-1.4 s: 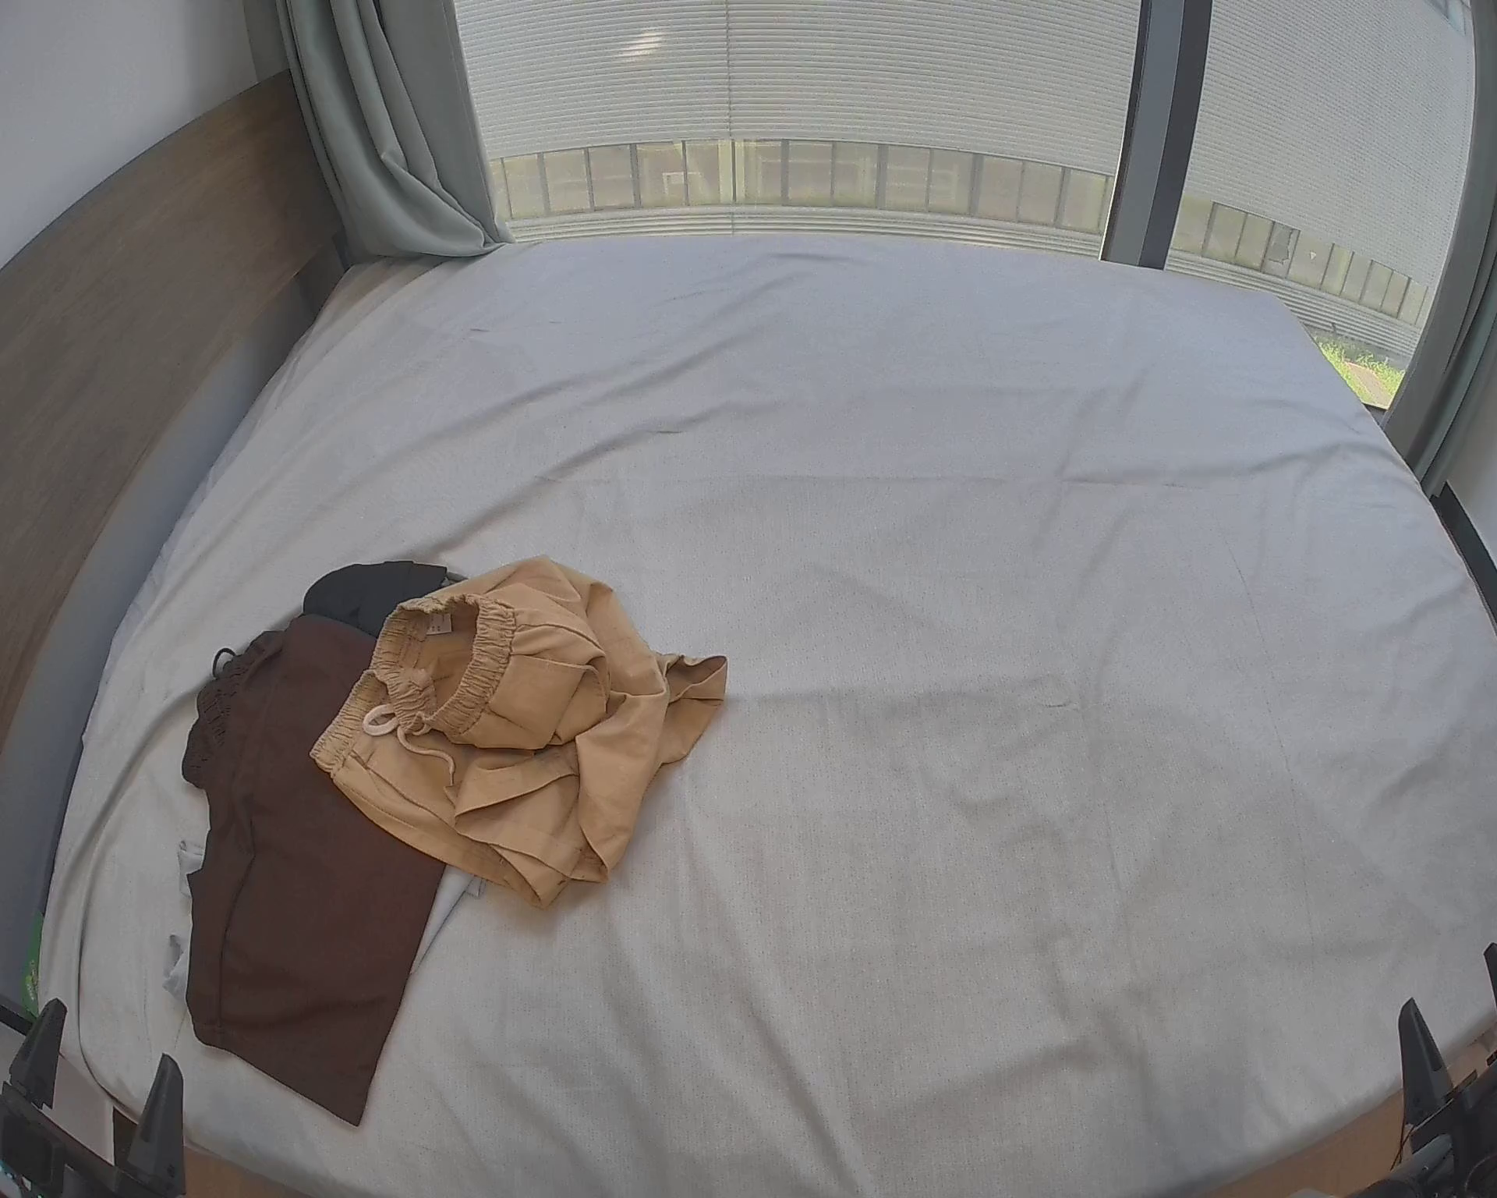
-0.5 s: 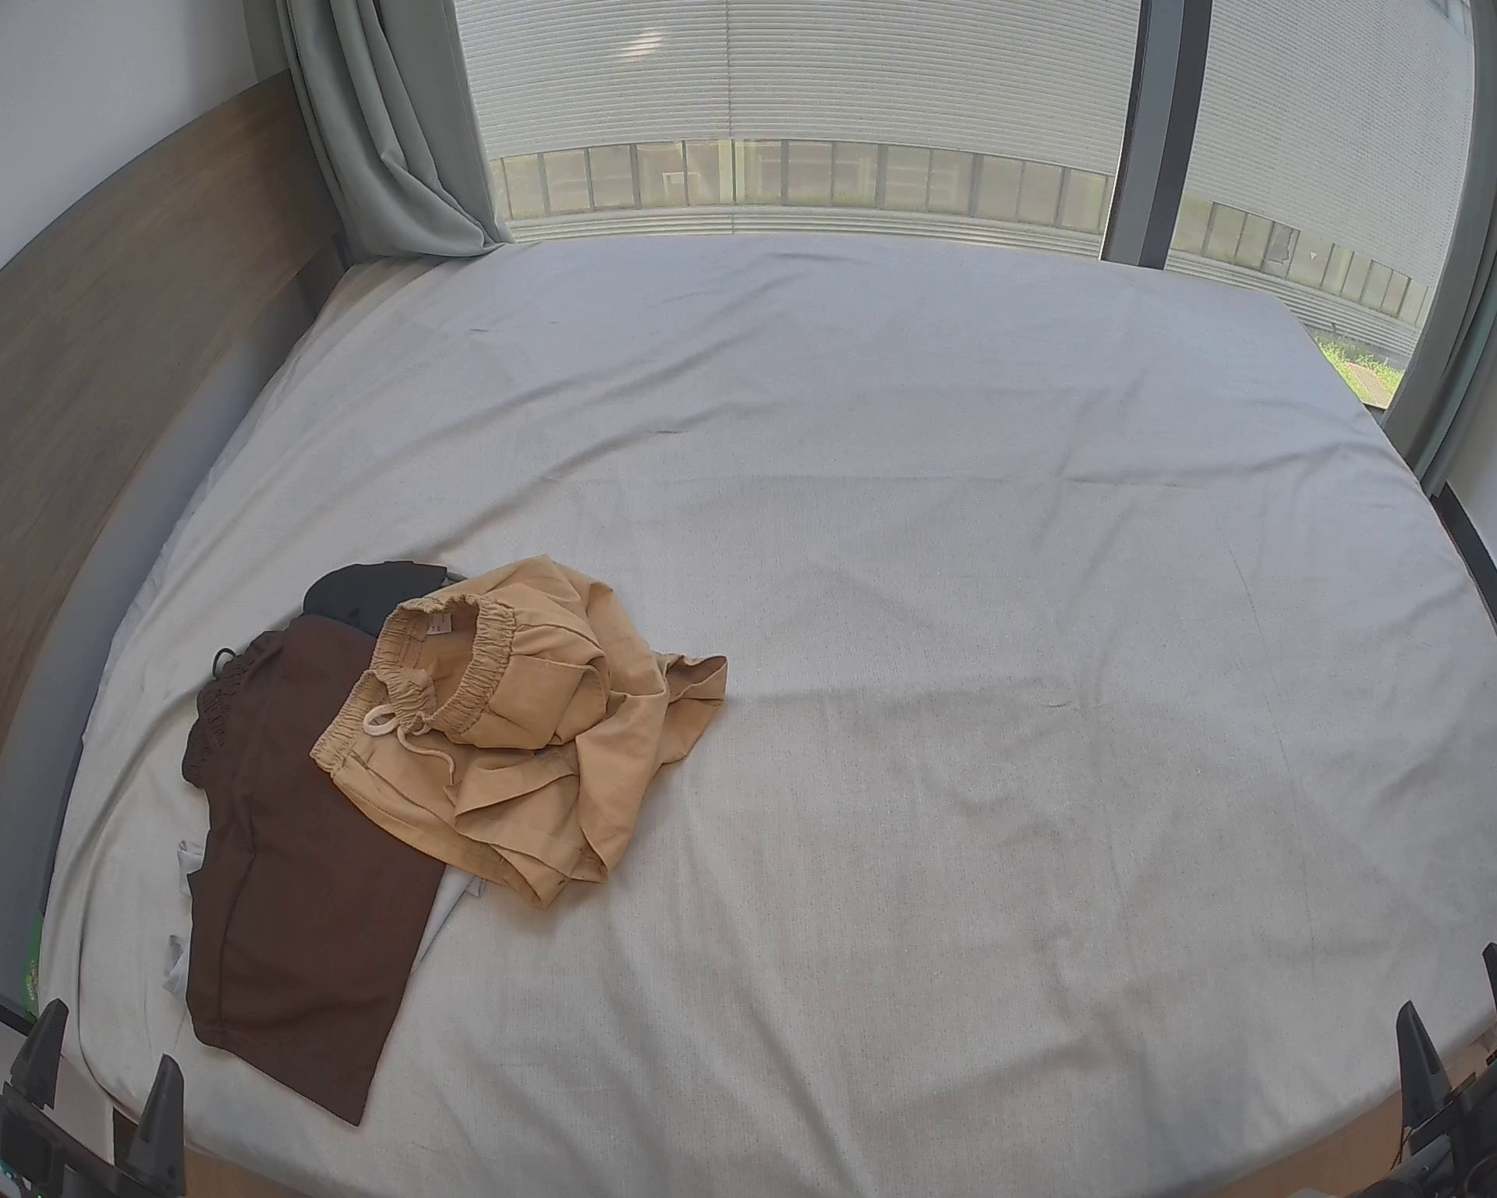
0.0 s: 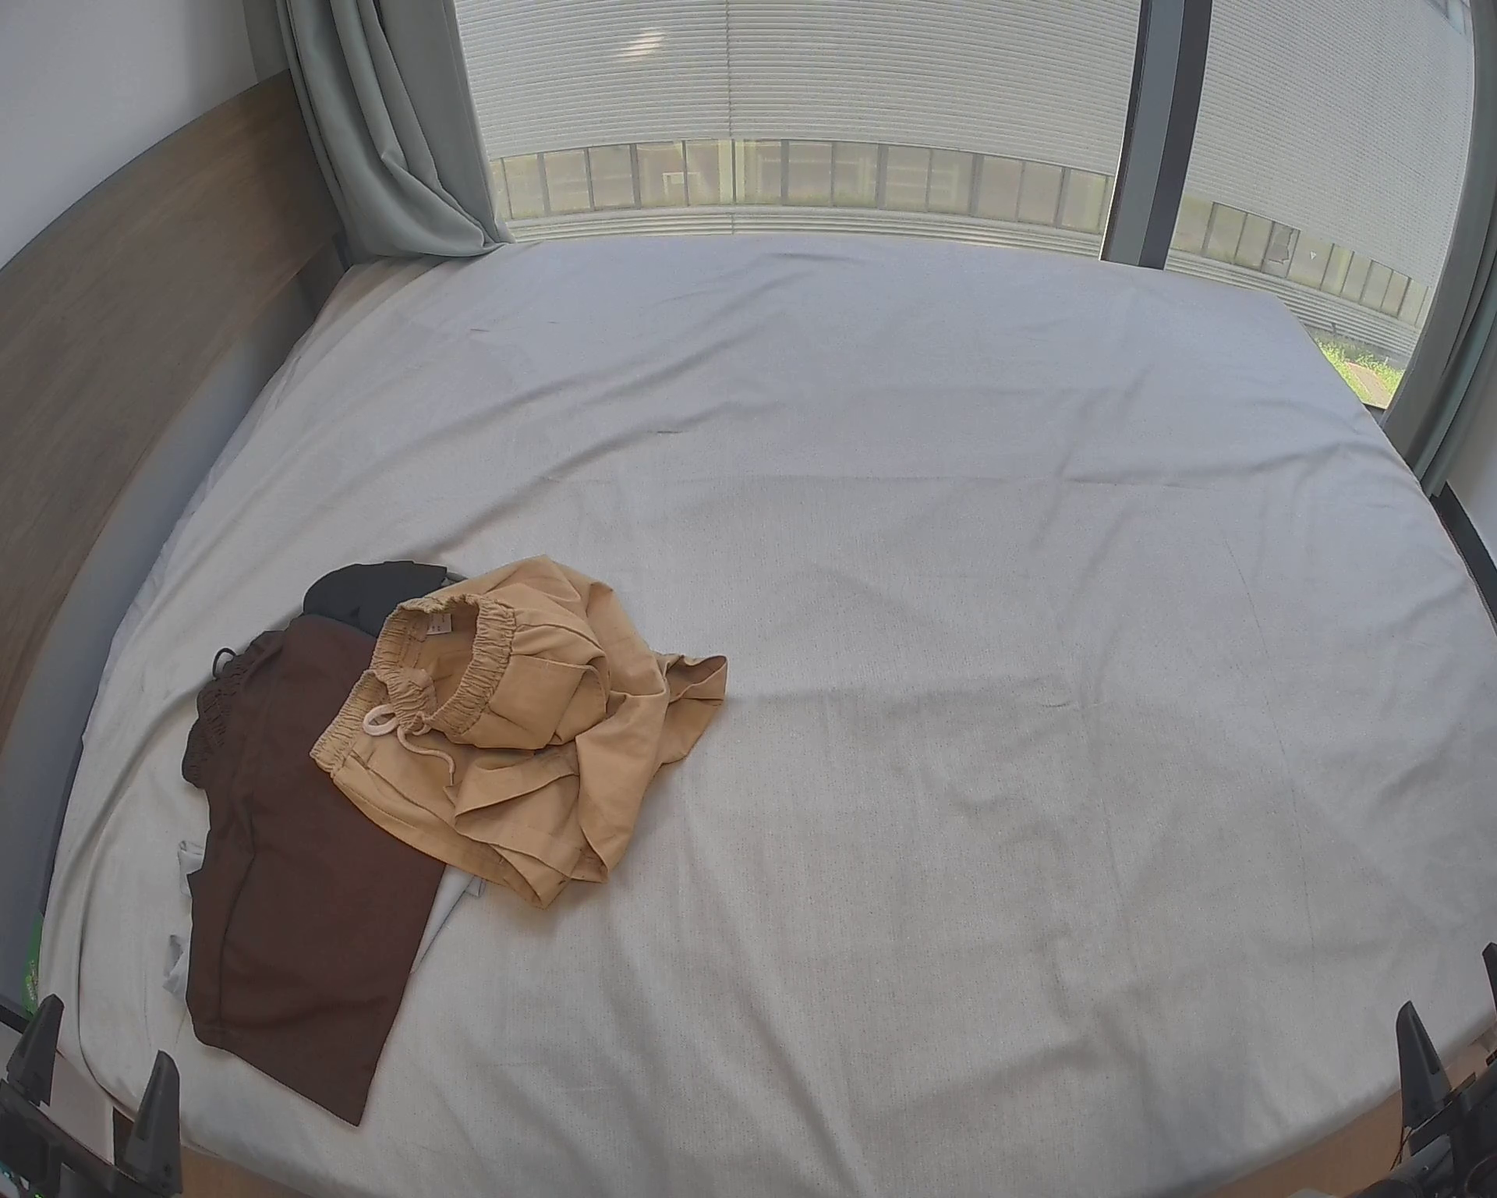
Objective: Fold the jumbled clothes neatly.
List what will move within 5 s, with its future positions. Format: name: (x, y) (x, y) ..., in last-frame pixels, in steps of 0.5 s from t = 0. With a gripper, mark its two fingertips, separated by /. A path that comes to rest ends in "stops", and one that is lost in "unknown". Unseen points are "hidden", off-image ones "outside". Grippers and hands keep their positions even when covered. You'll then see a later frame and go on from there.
robot's left gripper: (62, 1000)/(166, 1056) outside/(65, 981) (6, 906)/(97, 965) (35, 869)/(113, 911) (87, 841)/(165, 877) (154, 800)/(236, 831) (207, 761)/(284, 776) (246, 704)/(317, 709) (286, 657)/(355, 657) (318, 665)/(384, 662) (346, 667)/(410, 660)

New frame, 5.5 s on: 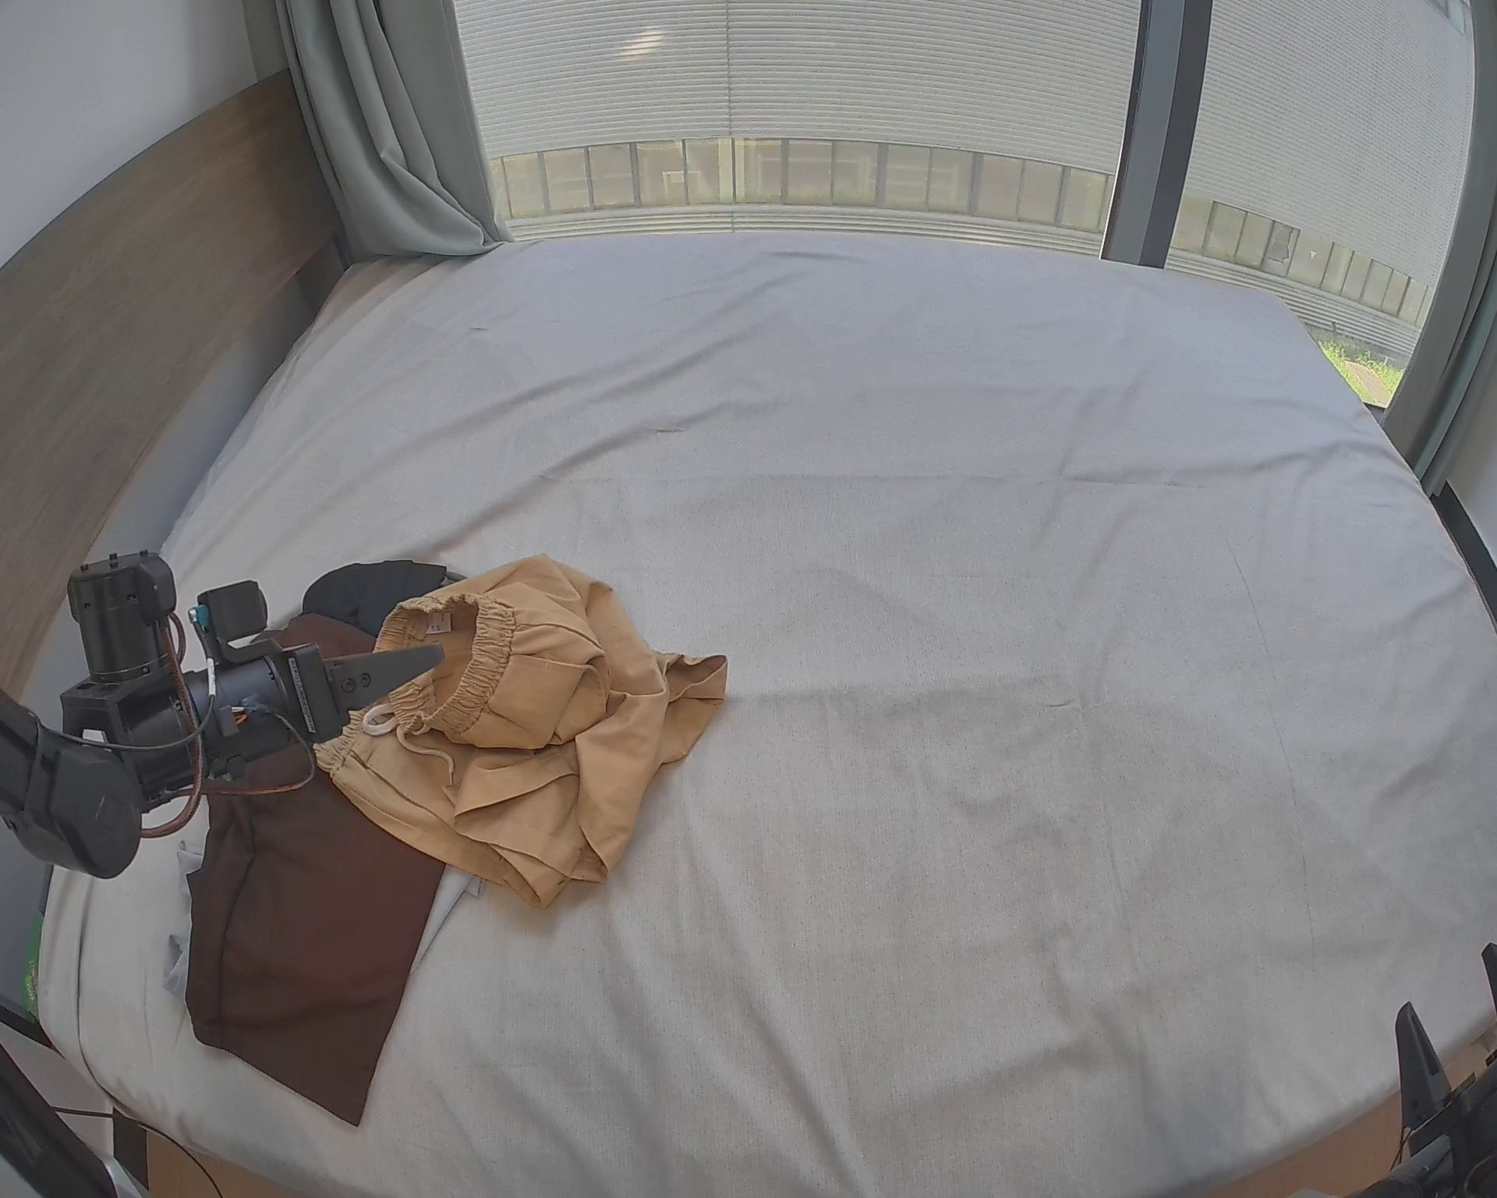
robot's left gripper: (375, 663)/(440, 657) (419, 661)/(485, 656) (442, 649)/(509, 644) (470, 646)/(537, 643) (493, 650)/(561, 648) (501, 649)/(569, 647) (537, 654)/(541, 654) (526, 659)/(530, 658) (503, 654)/(507, 652) (479, 621)/(483, 618) (464, 604)/(467, 601)

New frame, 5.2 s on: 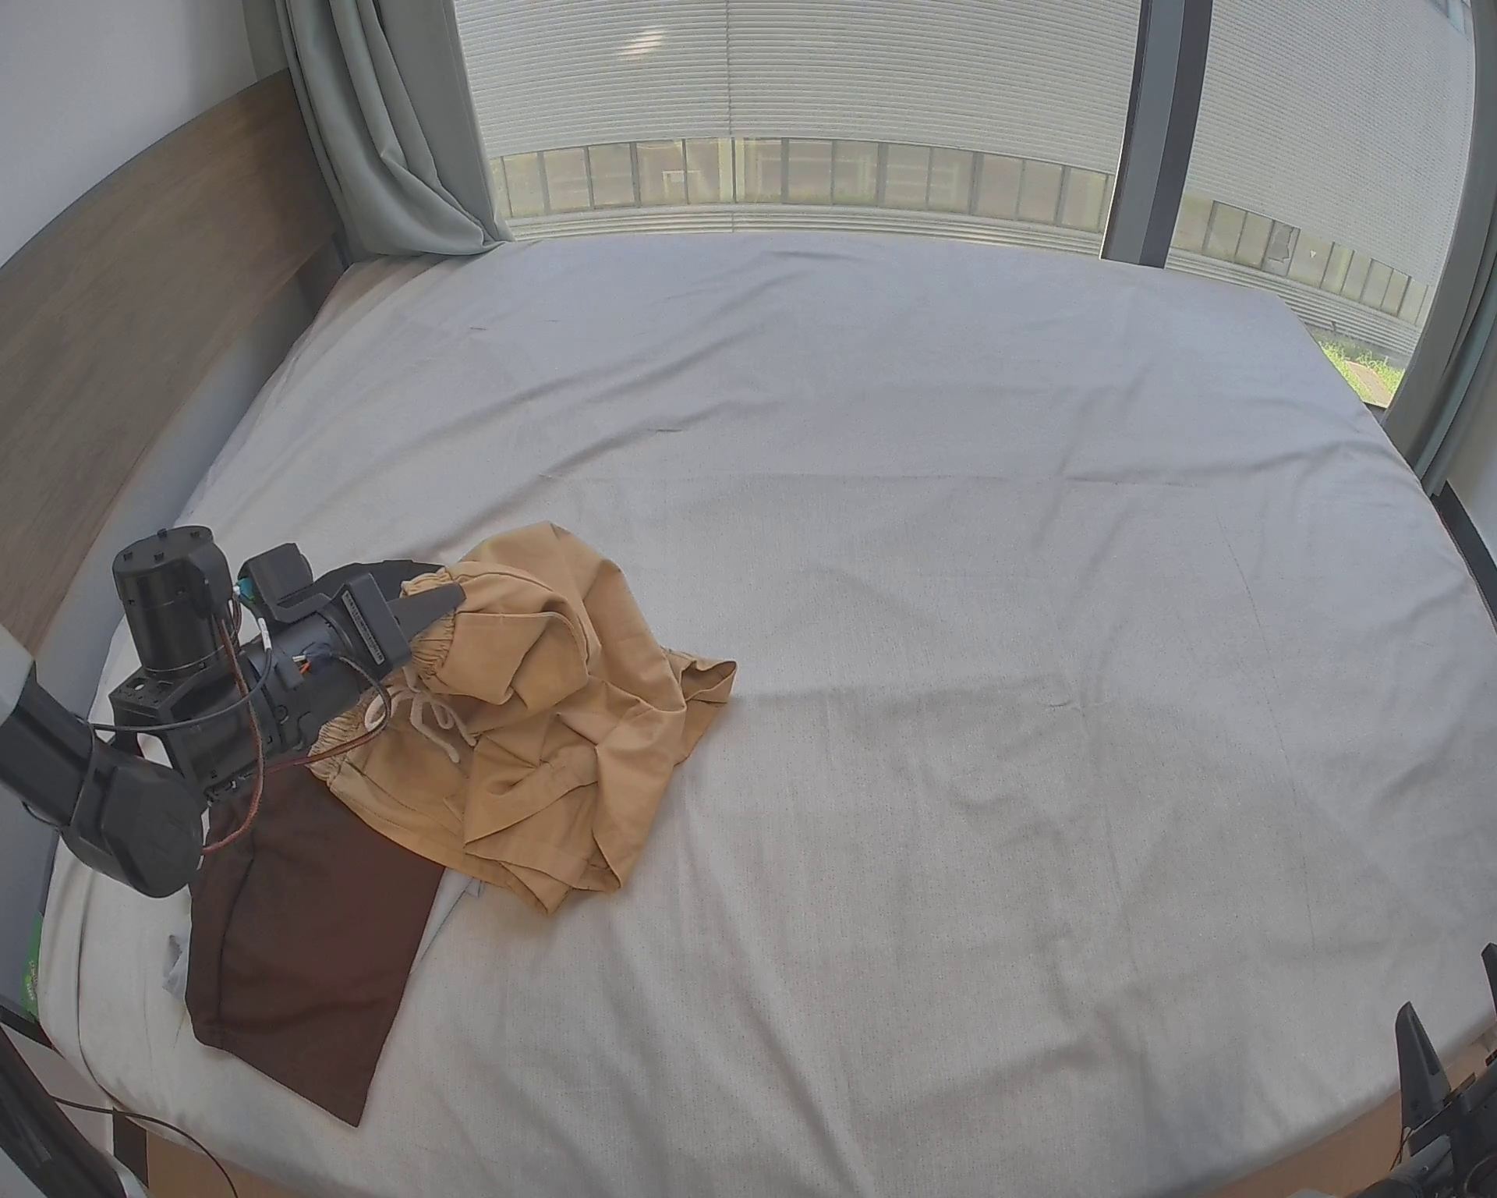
tan drawstring shorts: (526, 714) (531, 714) (541, 716) (554, 719) (574, 723) (598, 726) (636, 733) (683, 743) (741, 768) (827, 821) (959, 846)
robot's left gripper: (458, 601)/(462, 598) (468, 595)/(472, 592) (491, 591)/(495, 588) (536, 586)/(541, 582) (585, 582)/(589, 578) (656, 597)/(661, 593) (757, 612)/(762, 609) (848, 669)/(854, 666) (920, 687)/(927, 685) (1062, 746)/(1068, 745) (1225, 682)/(1233, 680)

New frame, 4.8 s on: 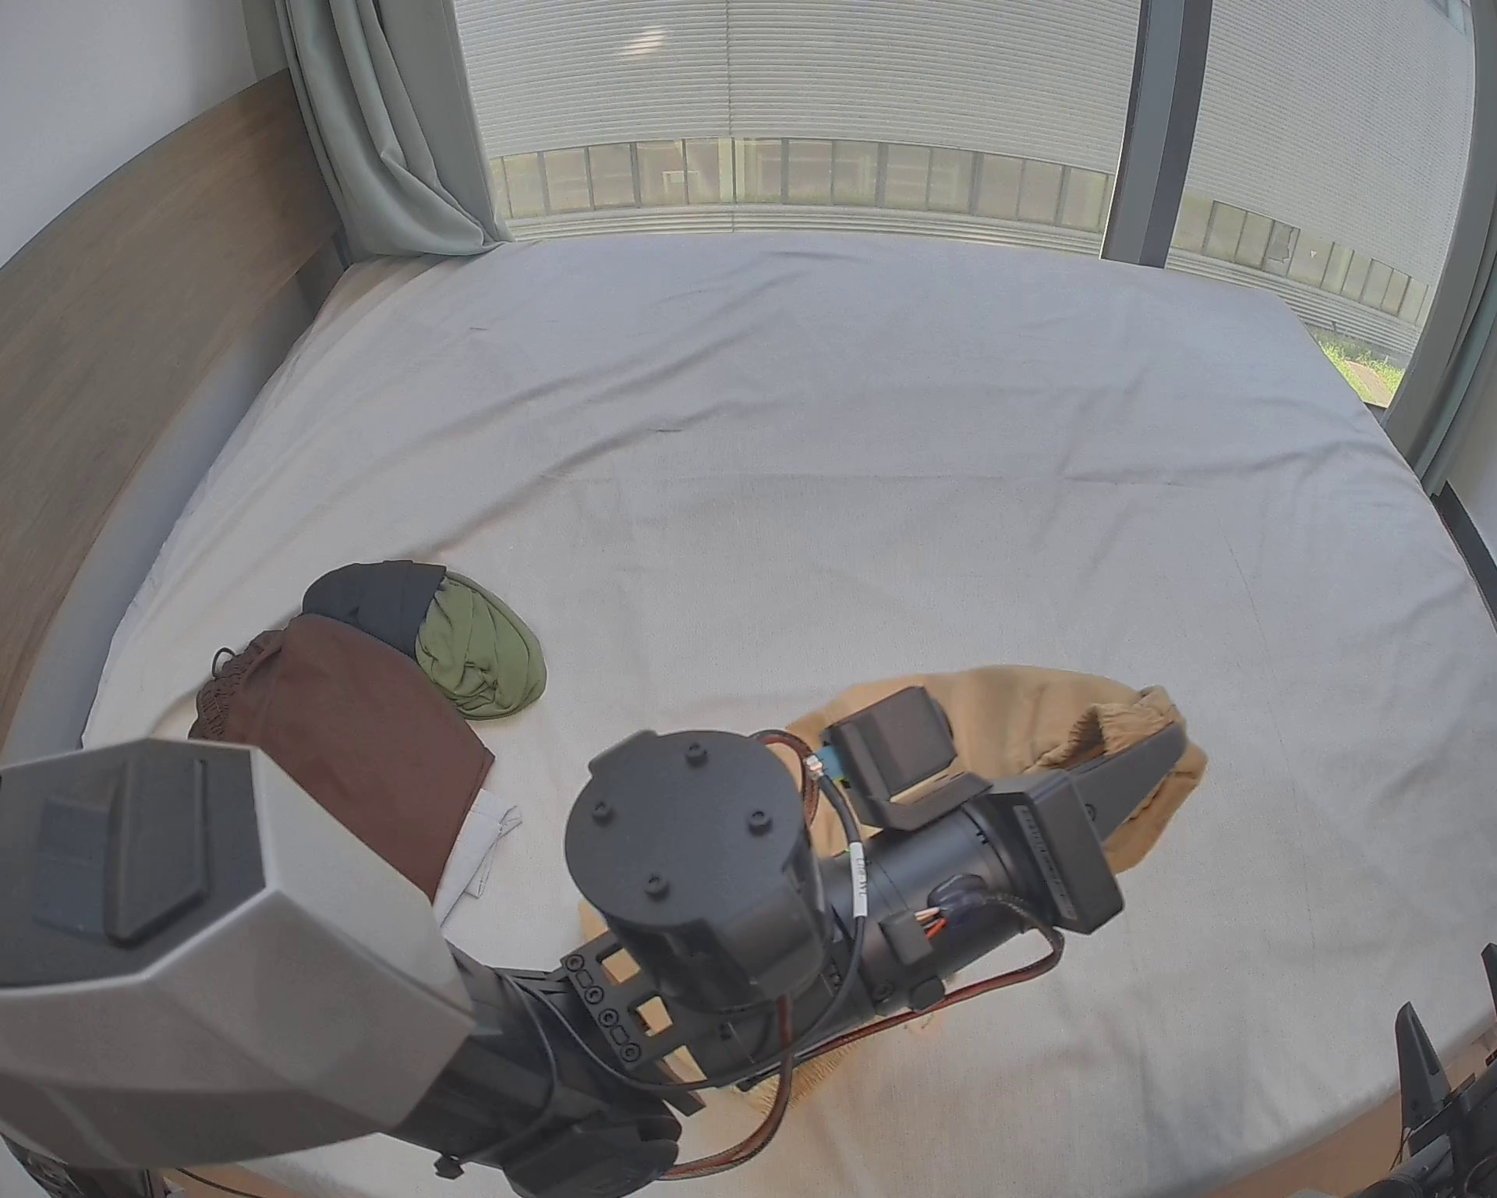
tan drawstring shorts: (889, 856) (1064, 831) (969, 837) (873, 842) (829, 840) (817, 832) (805, 825) (795, 825) stops
robot's left gripper: (1171, 737)/(1178, 736) (1252, 485)/(1261, 480) (1023, 547)/(1029, 540) (813, 682)/(818, 678) (745, 689)/(749, 685) (664, 663)/(668, 659) (615, 644)/(619, 640) (567, 649)/(570, 645) (543, 657)/(547, 654) (530, 667)/(534, 664) (533, 671)/(537, 668)

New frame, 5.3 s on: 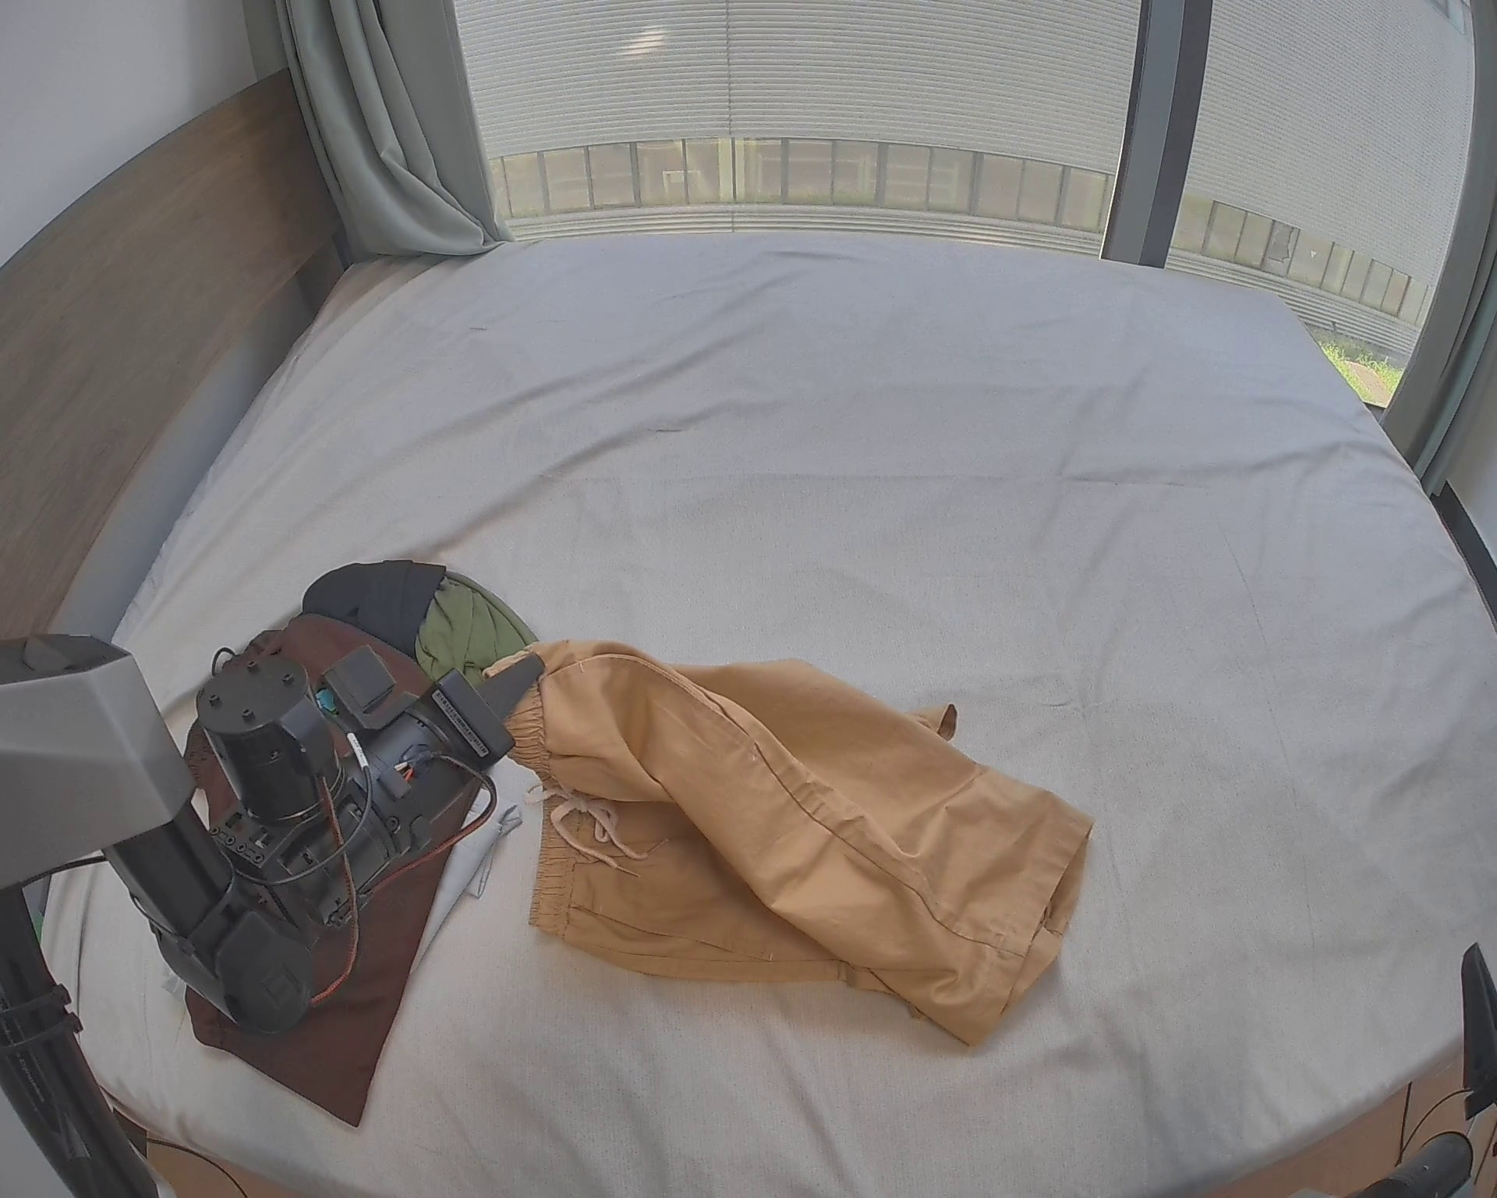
robot's left gripper: (534, 670)/(538, 667) (528, 666)/(532, 663) (508, 656)/(512, 654) (505, 660)/(509, 657) (505, 660)/(509, 657) (507, 660)/(510, 657) (507, 663)/(511, 660) (501, 665)/(505, 662) stops
robot's right gripper: (1474, 946)/outside (1423, 940)/(1495, 856) (1390, 888)/(1454, 806) (1352, 874)/(1407, 795) (1312, 866)/(1361, 794) (1250, 882)/(1298, 805) (1185, 872)/(1238, 802) (1137, 888)/(1192, 843) (1079, 911)/(1138, 871) (1041, 927)/(1102, 894) (1008, 941)/(1070, 907)

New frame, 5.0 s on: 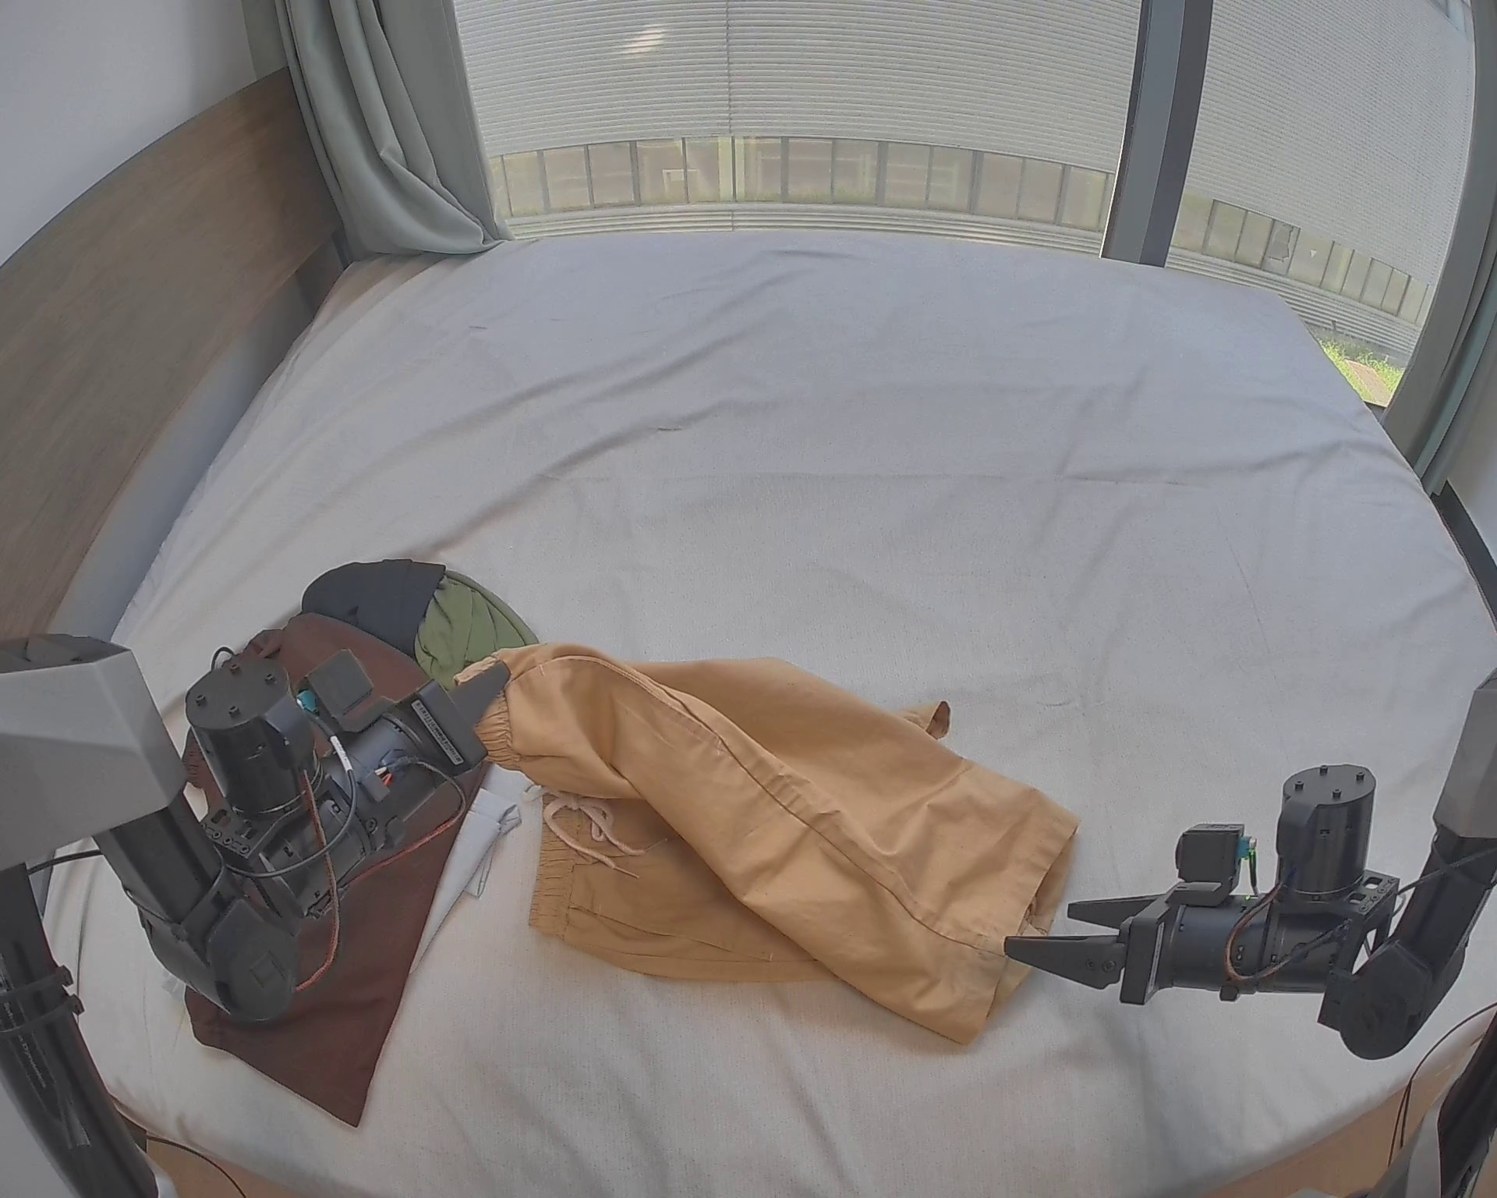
robot's right gripper: (1008, 941)/(1070, 907) (978, 952)/(1041, 922) (961, 975)/(1025, 951) (934, 962)/(997, 947) (951, 953)/(969, 948) (1000, 876)/(1002, 876) (1030, 857)/(1031, 856) (1038, 860)/(1040, 860) (998, 879)/(1038, 871) (958, 897)/(1008, 885) (931, 896)/(983, 880)

